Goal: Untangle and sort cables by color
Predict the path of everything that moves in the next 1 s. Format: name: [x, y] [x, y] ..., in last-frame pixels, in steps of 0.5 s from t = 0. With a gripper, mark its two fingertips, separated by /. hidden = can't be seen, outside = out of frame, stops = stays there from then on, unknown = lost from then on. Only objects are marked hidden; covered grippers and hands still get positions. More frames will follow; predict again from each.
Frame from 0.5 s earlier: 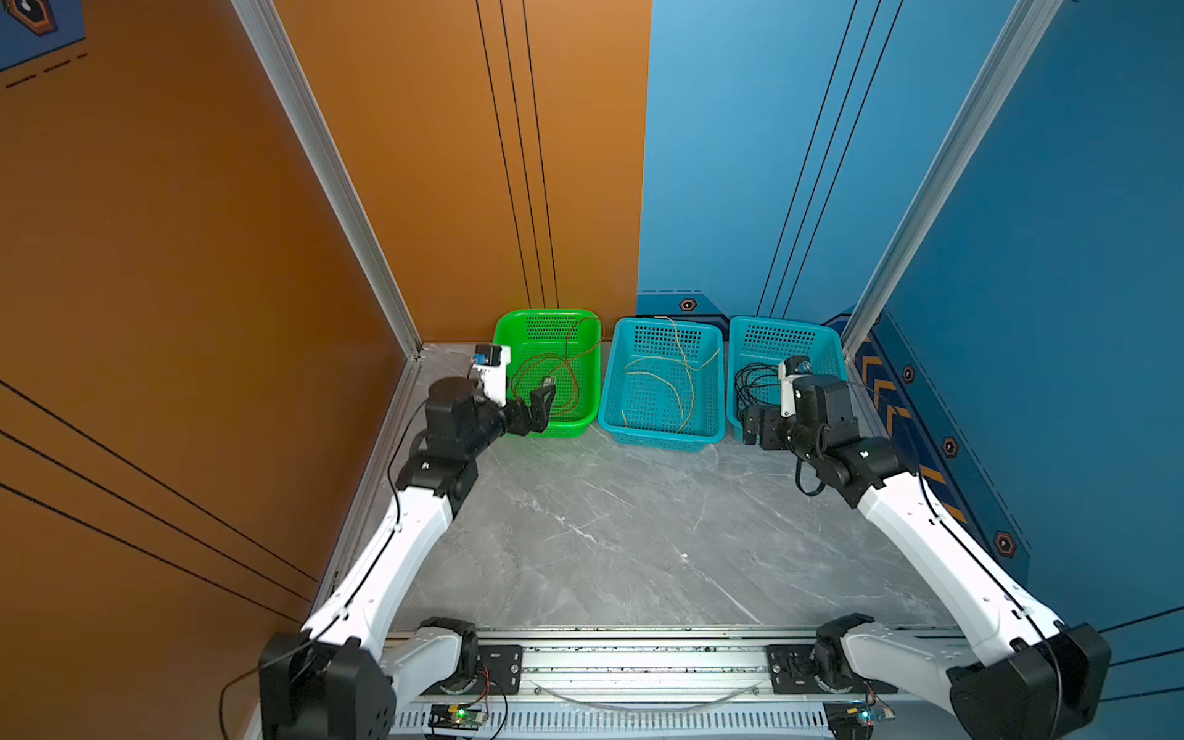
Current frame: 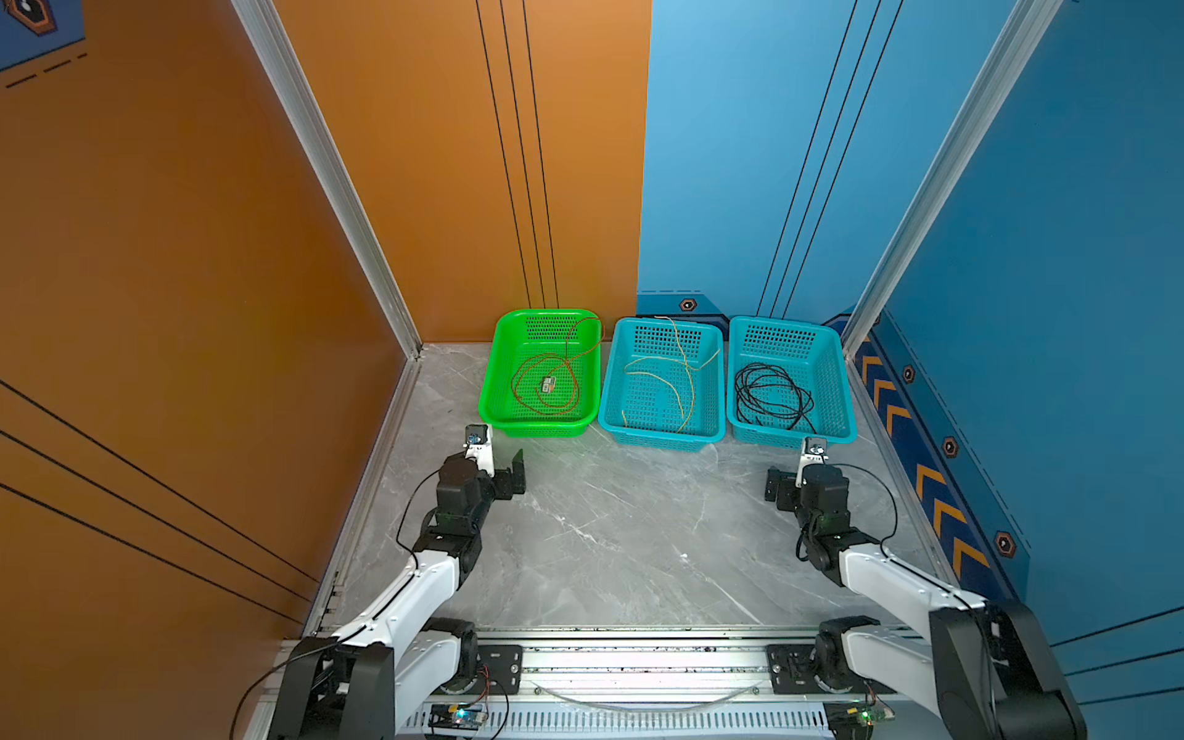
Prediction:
robot's right gripper: [774, 469]/[823, 474] [771, 453]/[818, 459] [771, 439]/[817, 445]

